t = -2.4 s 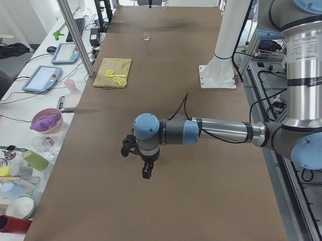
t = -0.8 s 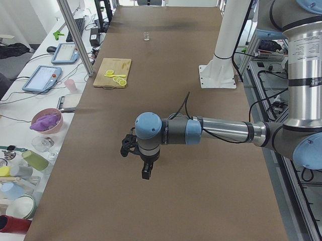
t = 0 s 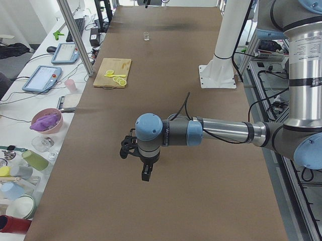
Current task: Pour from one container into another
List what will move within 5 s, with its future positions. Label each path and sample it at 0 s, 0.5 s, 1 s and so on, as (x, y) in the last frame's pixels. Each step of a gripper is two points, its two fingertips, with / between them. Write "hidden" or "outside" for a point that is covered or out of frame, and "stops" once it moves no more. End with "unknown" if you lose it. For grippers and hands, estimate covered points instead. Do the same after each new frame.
robot's left gripper: (148, 177)/(152, 158) (142, 171)/(147, 153) (134, 163)/(137, 145) (131, 153)/(133, 135) (131, 138)/(132, 122) (135, 137)/(136, 121) (140, 138)/(140, 122) (141, 136)/(141, 121) (142, 134)/(141, 120) (144, 132)/(143, 119) (148, 133)/(146, 120)
robot's right gripper: (147, 9)/(145, 4) (145, 14)/(142, 10) (147, 22)/(141, 18) (151, 26)/(145, 23) (151, 30)/(144, 27) (150, 32)/(143, 29) (149, 32)/(142, 30) (147, 32)/(140, 29) (147, 31)/(140, 28) (147, 34)/(141, 31) (149, 37)/(142, 34)

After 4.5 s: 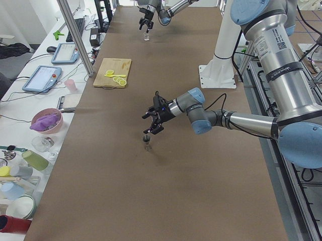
robot's left gripper: (144, 132)/(143, 119) (148, 133)/(146, 120) (151, 135)/(148, 122) (150, 138)/(147, 125) (149, 142)/(146, 130) (149, 143)/(145, 131) (149, 146)/(146, 133) (148, 147)/(146, 134) (147, 143)/(145, 131) stops
robot's right gripper: (147, 33)/(141, 31) (149, 37)/(142, 34) (149, 36)/(143, 34) (149, 36)/(142, 33) (149, 36)/(143, 33) (149, 36)/(143, 34) (150, 37)/(144, 35) (149, 39)/(144, 36) (148, 39)/(144, 38) (148, 39)/(144, 38) (144, 40)/(141, 38)

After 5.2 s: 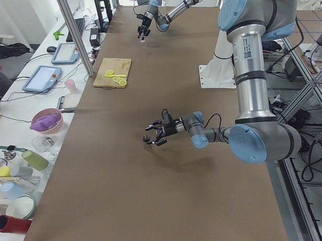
small clear glass cup: (142, 38) (140, 38) (137, 38) (135, 38) (136, 39) (138, 39) (139, 39) (141, 39) (142, 40) stops
steel double-cone jigger: (147, 143) (147, 143) (147, 143) (147, 143) (147, 143) (147, 143) (147, 143) (147, 142) (147, 141) (146, 139) (146, 134)
robot's left gripper: (147, 143)/(145, 131) (148, 146)/(145, 133) (148, 147)/(146, 135) (148, 148)/(146, 137) (146, 147)/(145, 139) (147, 147)/(146, 140) (147, 148)/(146, 141) (147, 148)/(146, 142) (146, 146)/(146, 142) (146, 143)/(145, 140) (145, 139)/(145, 136)
robot's right gripper: (143, 41)/(139, 39) (137, 42)/(134, 40) (135, 42)/(131, 40) (135, 41)/(131, 39) (139, 43)/(134, 42) (140, 44)/(136, 43) (139, 41)/(135, 40) (142, 40)/(137, 39) (146, 43)/(141, 42) stops

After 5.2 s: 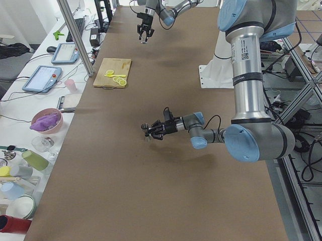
small clear glass cup: (144, 39) (145, 40) (146, 41) (146, 39) (147, 37) (148, 34) (147, 32) (144, 31) (143, 30) stops
steel double-cone jigger: (146, 132) (141, 114) (136, 96) (129, 83) (123, 71) (121, 61) (127, 56) (132, 53) (135, 50) (136, 48) (137, 45)
robot's left gripper: (145, 135)/(145, 133) (143, 117)/(144, 115) (135, 98)/(136, 96) (127, 84)/(128, 83) (121, 73)/(123, 72) (119, 63)/(120, 63) (125, 57)/(126, 57) (131, 54)/(132, 54) (133, 51)/(134, 51) (135, 50)/(136, 50) (136, 45)/(137, 45)
robot's right gripper: (145, 43)/(140, 41) (147, 44)/(142, 43) (148, 44)/(143, 43) (149, 43)/(144, 42) (148, 41)/(143, 40) (150, 39)/(145, 37) (149, 38)/(144, 36) (146, 35)/(141, 34) (145, 34)/(140, 32) stops

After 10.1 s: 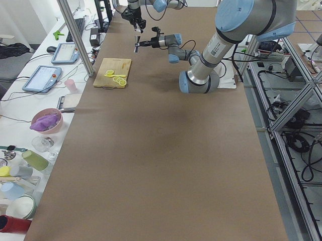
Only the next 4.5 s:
steel double-cone jigger: (137, 44) (137, 44) (137, 44) (137, 44) (137, 44) (137, 45) (135, 47) (134, 49) (132, 52) (130, 59)
robot's left gripper: (135, 46)/(136, 46) (135, 46)/(136, 46) (136, 46)/(137, 46) (136, 46)/(137, 46) (135, 46)/(136, 46) (135, 46)/(136, 46) (135, 47)/(136, 47) (134, 49)/(135, 49) (131, 53)/(132, 53) (128, 61)/(129, 60)
robot's right gripper: (142, 34)/(137, 32) (141, 34)/(136, 32) (141, 34)/(135, 32) (141, 34)/(135, 32) (141, 33)/(135, 31) (141, 32)/(136, 30) (143, 29)/(138, 27) (143, 27)/(138, 25) (143, 29)/(138, 26) (141, 32)/(137, 29)

